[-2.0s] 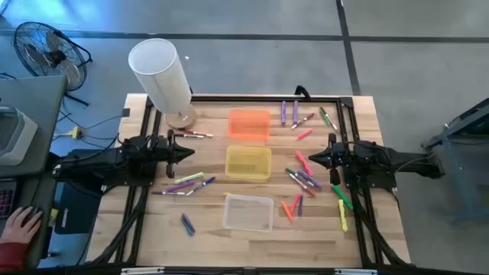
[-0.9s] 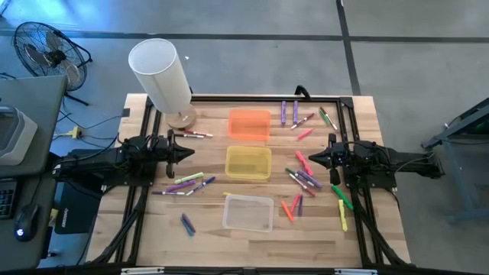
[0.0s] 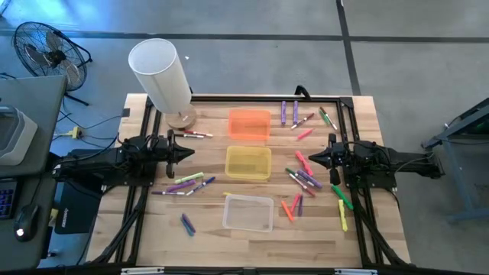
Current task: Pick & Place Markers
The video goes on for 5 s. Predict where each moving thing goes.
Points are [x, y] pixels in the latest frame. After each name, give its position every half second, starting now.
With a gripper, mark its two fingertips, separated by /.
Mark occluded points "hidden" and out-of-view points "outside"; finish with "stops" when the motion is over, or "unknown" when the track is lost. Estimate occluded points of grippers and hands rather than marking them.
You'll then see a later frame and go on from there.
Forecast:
robot's left gripper: [194, 152]/[194, 152] [194, 152]/[194, 152] [194, 152]/[194, 152] [194, 148]/[194, 148] [194, 148]/[194, 148] [194, 148]/[194, 148] [194, 148]/[194, 148] [194, 148]/[194, 149] [193, 146]/[193, 146] [202, 156]/[202, 156] [207, 161]/[208, 163]

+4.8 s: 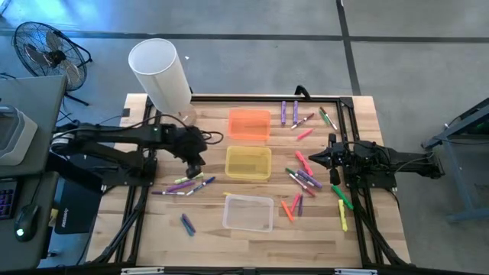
light green highlighter: [189, 178] [189, 178] [189, 178] [189, 178] [190, 177] [194, 175] [227, 145] [244, 126] [248, 123] [248, 130] [248, 131]
robot's left gripper: [206, 163]/[206, 163] [209, 163]/[211, 170] [200, 168]/[203, 176] [198, 171]/[200, 179] [200, 175]/[201, 177] [207, 169]/[208, 172] [241, 141]/[242, 144] [260, 114]/[260, 117] [258, 118]/[258, 124] [261, 114]/[262, 120] [267, 133]/[267, 134]

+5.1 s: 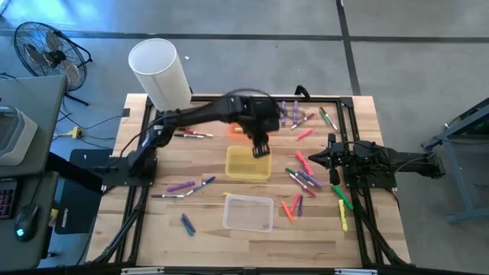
pink highlighter: [304, 163] [304, 163] [304, 163] [304, 163] [304, 163] [304, 163] [304, 163] [304, 163] [305, 163] [300, 147] [288, 120]
robot's left gripper: [266, 142]/[266, 143] [265, 168]/[265, 168] [253, 177]/[253, 177] [218, 172]/[218, 172] [198, 161]/[198, 161] [195, 155]/[195, 155] [194, 144]/[194, 144] [191, 144]/[191, 144] stops
robot's right gripper: [308, 158]/[308, 158] [308, 152]/[308, 152] [308, 142]/[308, 142] [284, 135]/[284, 135] [291, 144]/[291, 144] [297, 158]/[302, 155] [301, 160]/[306, 157] [299, 157]/[305, 154] [298, 160]/[303, 158] [305, 163]/[307, 161] [292, 134]/[294, 132]

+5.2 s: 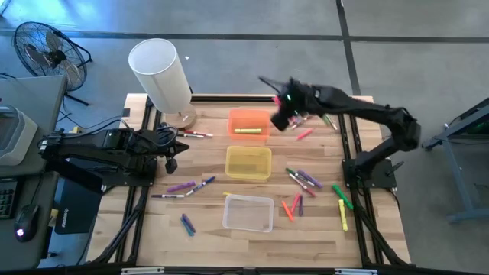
pink highlighter: [283, 109] [268, 115] [252, 120] [254, 124] stops
white marker with blue cap: [201, 186] [201, 186] [201, 186] [201, 186] [201, 186] [200, 186] [198, 186] [196, 187] [208, 180] [229, 168] [246, 159]
white marker with purple cap: [167, 196] [167, 196] [167, 196] [167, 196] [167, 196] [167, 196] [166, 197] [164, 198] [161, 201] [157, 204] [154, 206]
robot's left gripper: [189, 146]/[189, 146] [189, 146]/[189, 146] [190, 145]/[191, 149] [198, 148]/[200, 153] [204, 167]/[206, 172] [210, 177]/[213, 182] [210, 179]/[212, 185] [209, 182]/[209, 183] [210, 173]/[210, 174] [251, 149]/[251, 151] [259, 156]/[259, 160]
robot's right gripper: [279, 109]/[281, 107] [248, 116]/[248, 114] [252, 121]/[256, 113] [272, 112]/[275, 109] [289, 150]/[292, 147] [296, 166]/[298, 162] [297, 167]/[299, 163] [297, 168]/[299, 164] [297, 168]/[299, 163] [297, 168]/[299, 164] [298, 172]/[300, 168]

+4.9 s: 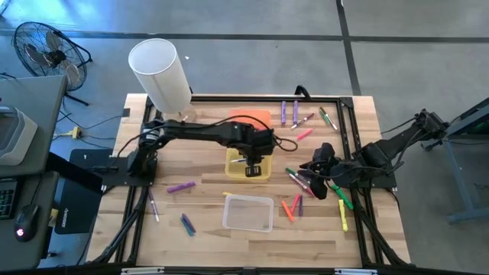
short purple marker: [300, 205] [300, 205] [300, 205] [300, 205] [300, 205] hidden hidden hidden hidden hidden [254, 202]
robot's left gripper: [259, 157]/[259, 159] [257, 153]/[258, 159] [240, 154]/[240, 154] [210, 157]/[210, 157] [201, 156]/[201, 156] [198, 159]/[198, 160] [200, 160]/[200, 160] [200, 160]/[200, 160] [199, 162]/[199, 162] [198, 167]/[198, 167] [199, 161]/[199, 165]
robot's right gripper: [298, 172]/[300, 168] [301, 171]/[303, 167] [298, 175]/[298, 175] [301, 189]/[301, 189] [299, 203]/[302, 203] [300, 209]/[303, 209] [306, 202]/[307, 201] [273, 188]/[274, 187] [261, 207]/[261, 206] [258, 214]/[260, 208] [261, 202]/[261, 201]

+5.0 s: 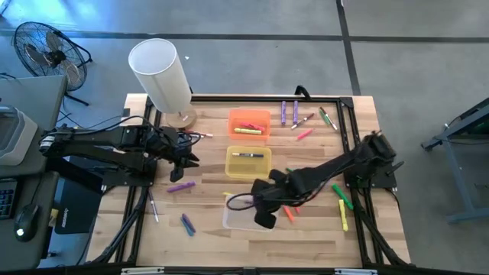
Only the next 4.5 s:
purple highlighter: [181, 186] [181, 186] [181, 186] [181, 186] [184, 187] [191, 187] [215, 158] [240, 124] [248, 119] [250, 120]
robot's left gripper: [199, 161]/[199, 165] [194, 160]/[197, 164] [186, 179]/[191, 181] [189, 183]/[190, 189] [188, 183]/[188, 189] [193, 185]/[194, 187] [227, 159]/[228, 162] [250, 113]/[250, 116] [254, 112]/[255, 117] [250, 110]/[252, 116]
robot's right gripper: [261, 202]/[261, 201] [284, 189]/[284, 189] [299, 181]/[299, 181] [302, 178]/[302, 178] [299, 176]/[299, 176] [299, 176]/[299, 176] [300, 175]/[300, 175] [302, 165]/[302, 165] [302, 155]/[302, 155] [302, 155]/[302, 155]

